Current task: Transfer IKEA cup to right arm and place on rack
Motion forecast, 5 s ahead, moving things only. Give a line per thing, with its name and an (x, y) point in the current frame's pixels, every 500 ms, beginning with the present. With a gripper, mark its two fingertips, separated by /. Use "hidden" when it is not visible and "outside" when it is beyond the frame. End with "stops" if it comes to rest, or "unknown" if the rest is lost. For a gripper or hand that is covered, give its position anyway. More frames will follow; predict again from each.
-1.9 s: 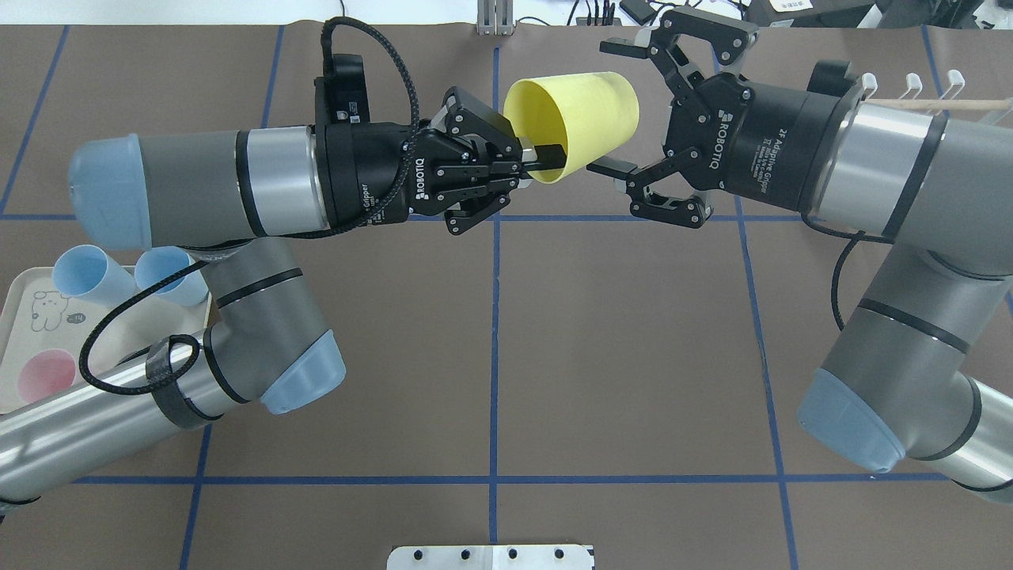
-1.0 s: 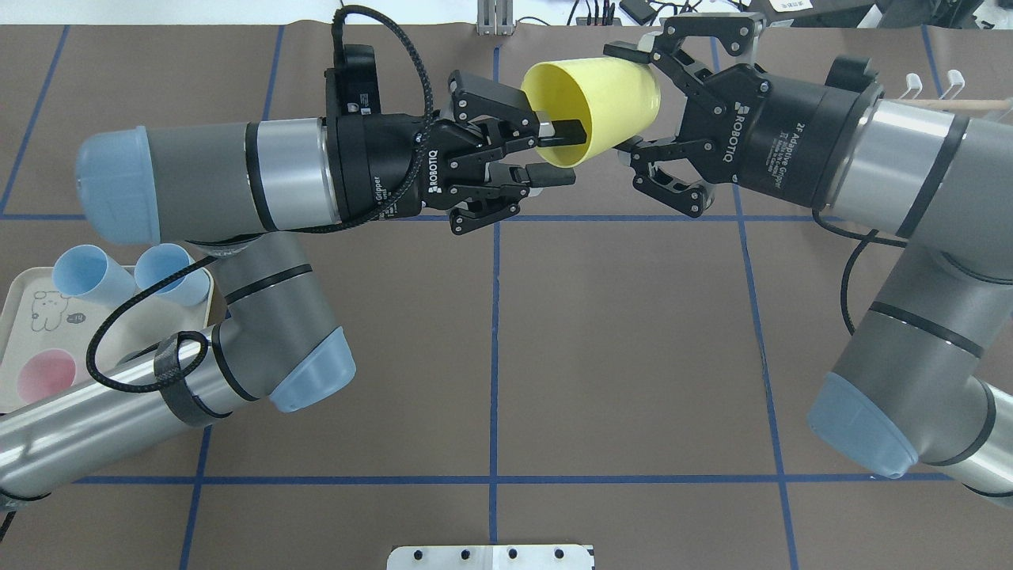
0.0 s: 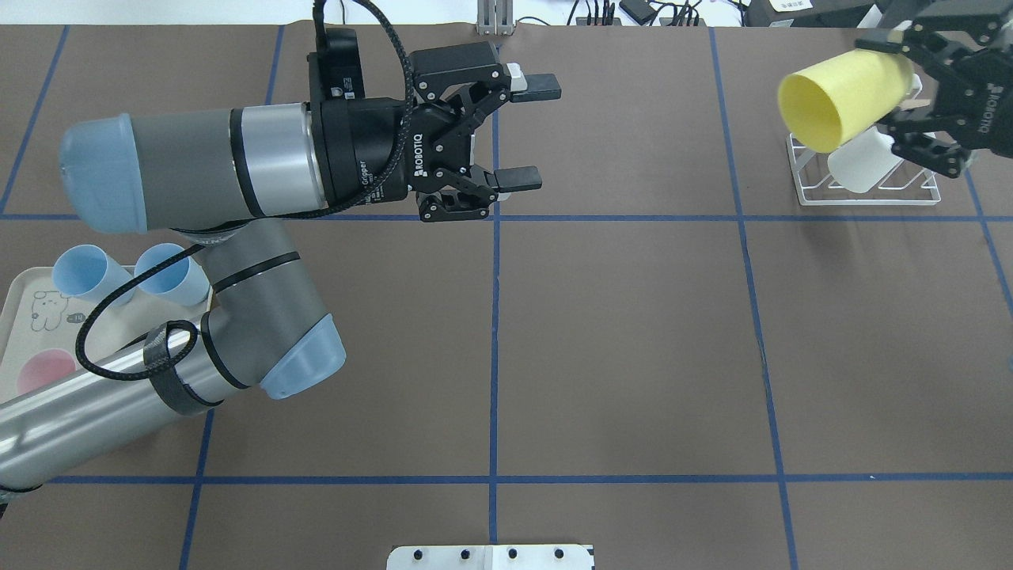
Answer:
yellow cup: (845, 97) (916, 111) (987, 126) (997, 129) (981, 129) (965, 128) (948, 138) (930, 150) (924, 155) stops
robot's left gripper: (541, 172)/(556, 89) (539, 173)/(555, 91) (532, 173)/(545, 93) (531, 178)/(543, 99) (531, 180)/(544, 101) (532, 182)/(545, 103) (533, 185)/(547, 107) (533, 185)/(547, 107) (530, 183)/(544, 105) (434, 182)/(451, 129) (272, 150)/(316, 131)
robot's right gripper: (853, 41)/(845, 102) (993, 74)/outside outside (989, 84)/outside (954, 88)/(999, 97) (952, 93)/(997, 102) (953, 97)/(998, 105) (950, 99)/(995, 107) (935, 98)/(1000, 110) (915, 96)/(978, 106) (900, 127)/(960, 135)

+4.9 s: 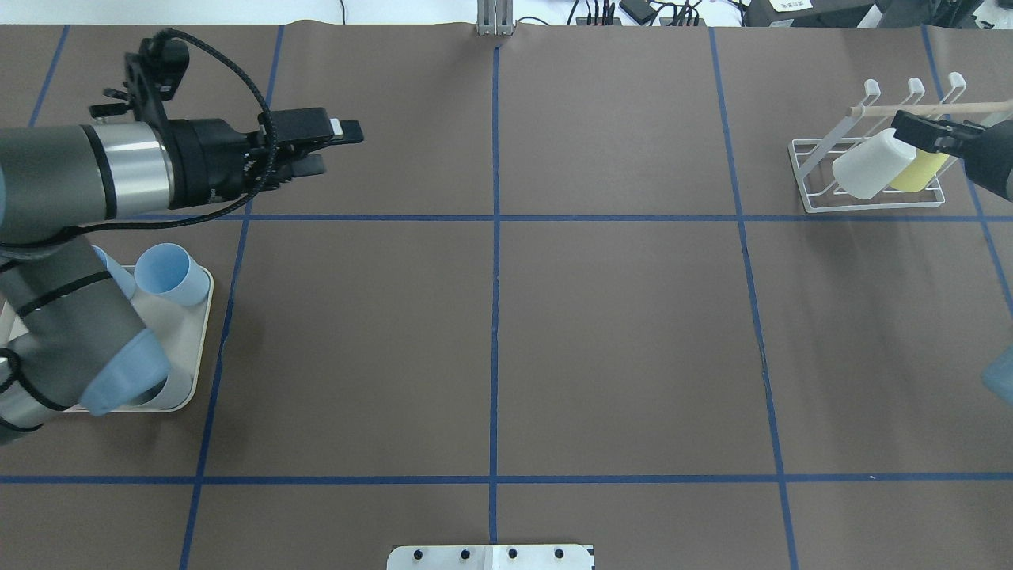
pink cup: hidden (62, 380) (62, 380) (62, 380) (62, 380) (62, 380) (62, 380) (63, 380) (45, 352) (68, 263) (213, 194)
robot's left gripper: (320, 160)/(355, 132) (118, 156)/(182, 166) outside/(48, 267) outside/(11, 332) outside/(24, 336) outside/(47, 357) (5, 360)/(57, 378) (38, 379)/(57, 385) (26, 352)/(28, 352) outside (81, 172)/(83, 172)
robot's right gripper: (899, 116)/(960, 125) (915, 157)/(975, 165) (900, 178)/(957, 184) (894, 187)/(949, 192) (891, 187)/(945, 191) (889, 188)/(943, 192) (888, 190)/(942, 194) (886, 190)/(941, 194) (885, 191)/(939, 195) (881, 187)/(934, 191) (869, 178)/(919, 188)

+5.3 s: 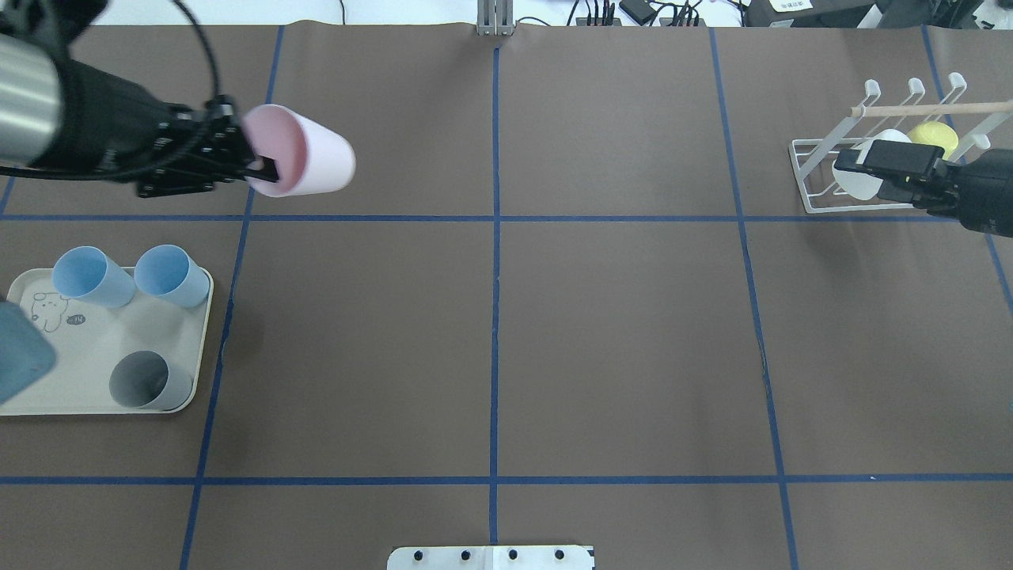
pink cup: (299, 152) (388, 137) (476, 121) (553, 109) (553, 122) (555, 133) (558, 130) (564, 128) (576, 127) stops
robot's left gripper: (284, 175)/(286, 174) (510, 176)/(511, 174) (538, 151)/(539, 148) (543, 147)/(543, 144) (546, 161)/(546, 158) (546, 176)/(546, 173) (545, 176)/(545, 173) (557, 173)/(556, 169) (570, 170)/(570, 166) (578, 175)/(578, 171) (578, 178)/(577, 173)
robot's right gripper: (839, 161)/(879, 187) (777, 107)/(796, 171) (744, 56)/(749, 146) (690, 21)/(689, 127) (650, 21)/(650, 131) (628, 30)/(625, 145) (622, 36)/(617, 152) (618, 41)/(614, 157) (612, 49)/(608, 166) (609, 53)/(605, 165) (602, 63)/(599, 155)

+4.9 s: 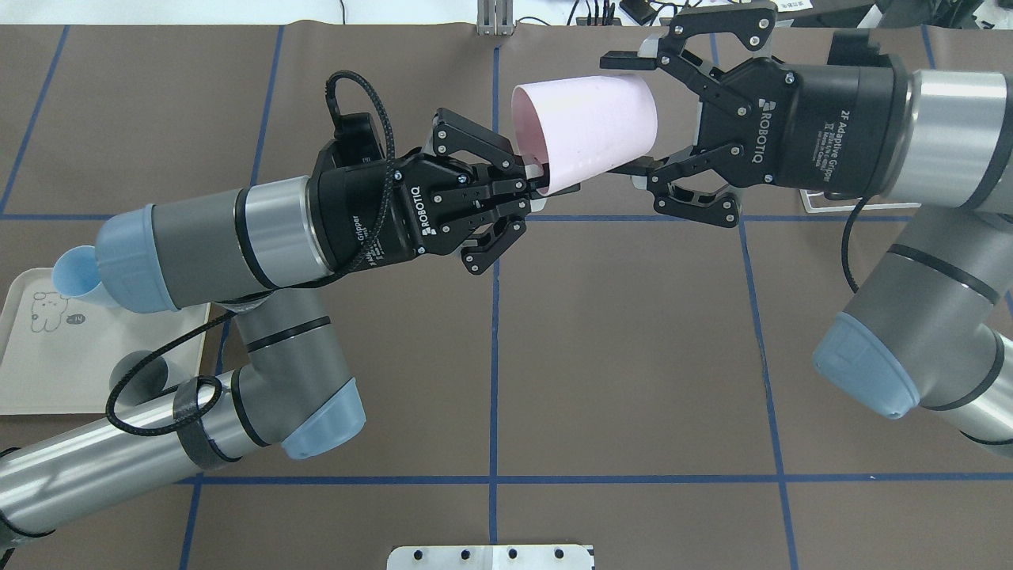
pink cup: (584, 128) (562, 125) (565, 125) (573, 128) (597, 136) (649, 138) (718, 115) (810, 96) (932, 94) (1004, 123) (1011, 137)
robot's left gripper: (578, 176)/(578, 172) (576, 202)/(571, 147) (573, 208)/(566, 136) (571, 208)/(564, 137) (563, 207)/(556, 137) (546, 211)/(539, 142) (529, 192)/(523, 128) (510, 175)/(509, 119) stops
robot's right gripper: (602, 64)/(599, 155) (601, 65)/(598, 149) (603, 64)/(599, 148) (612, 67)/(608, 151) (633, 77)/(627, 160) (684, 80)/(674, 160) (742, 65)/(736, 134) (829, 51)/(834, 103) (964, 26)/(983, 68) outside outside

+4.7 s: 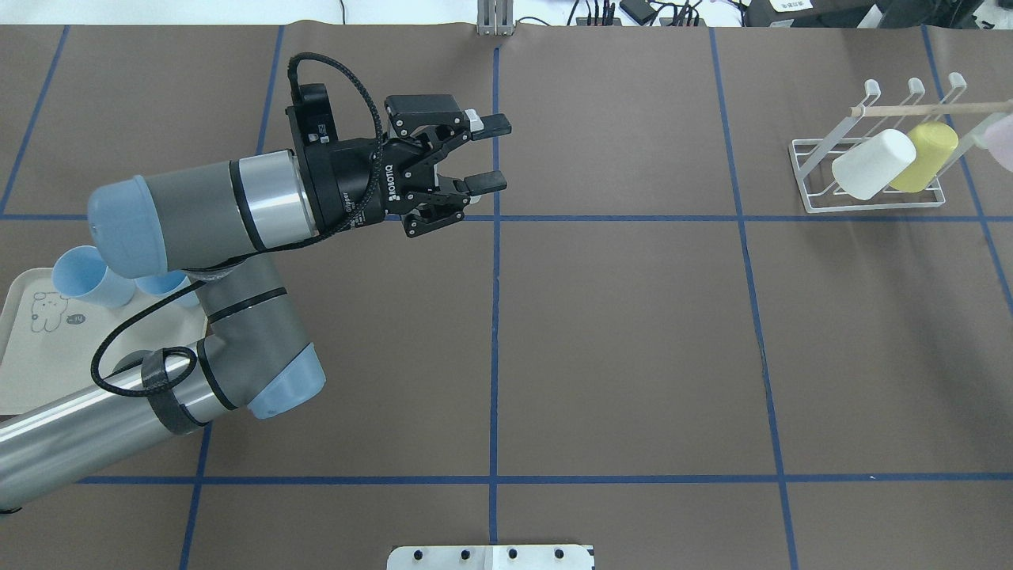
pink cup: (1011, 139) (1011, 135) (1010, 131) (1005, 131) (1002, 133) (1000, 135) (997, 137) (990, 141) (983, 146) (968, 161) (965, 163)
robot's left gripper: (505, 175)/(508, 124) (506, 176)/(509, 125) (508, 176)/(512, 125) (509, 175)/(512, 124) (508, 174)/(511, 123) (508, 175)/(512, 124) (508, 175)/(512, 124) (508, 175)/(512, 123) (508, 174)/(512, 123) (499, 166)/(504, 117) (414, 160)/(431, 124)
robot's right gripper: outside outside outside outside outside outside (1011, 98)/outside (998, 103)/outside (987, 110)/outside (971, 98)/outside (960, 70)/outside

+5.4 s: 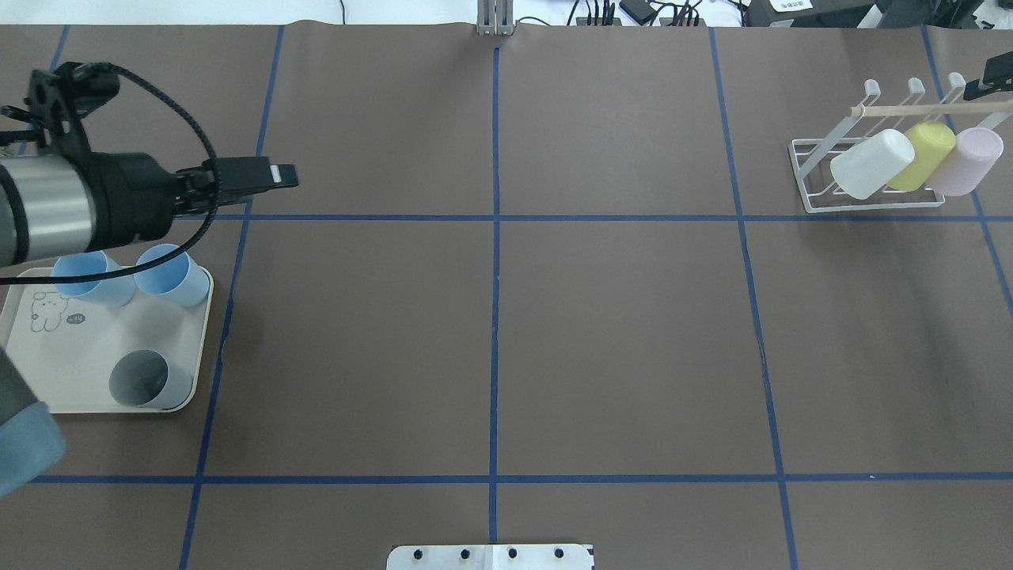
light blue cup: (93, 277) (93, 277) (93, 277) (93, 277) (93, 277) (93, 277) (93, 278) (82, 275) (53, 253) (54, 195) (104, 147)
robot's left gripper: (242, 191)/(285, 179) (52, 194)/(110, 218) outside/(49, 222) (7, 226)/(59, 239) (32, 256)/(84, 264) (37, 274)/(89, 281) (36, 280)/(84, 286) (63, 284)/(71, 285) (26, 253)/(28, 253) (3, 203)/(4, 203) (134, 156)/(135, 155)
robot's right gripper: (967, 94)/outside (975, 125)/outside (982, 134)/outside (984, 132)/outside (984, 135)/outside (983, 137)/outside (982, 139)/outside (983, 141)/outside (983, 142)/outside (979, 136)/outside (934, 137)/(982, 163)

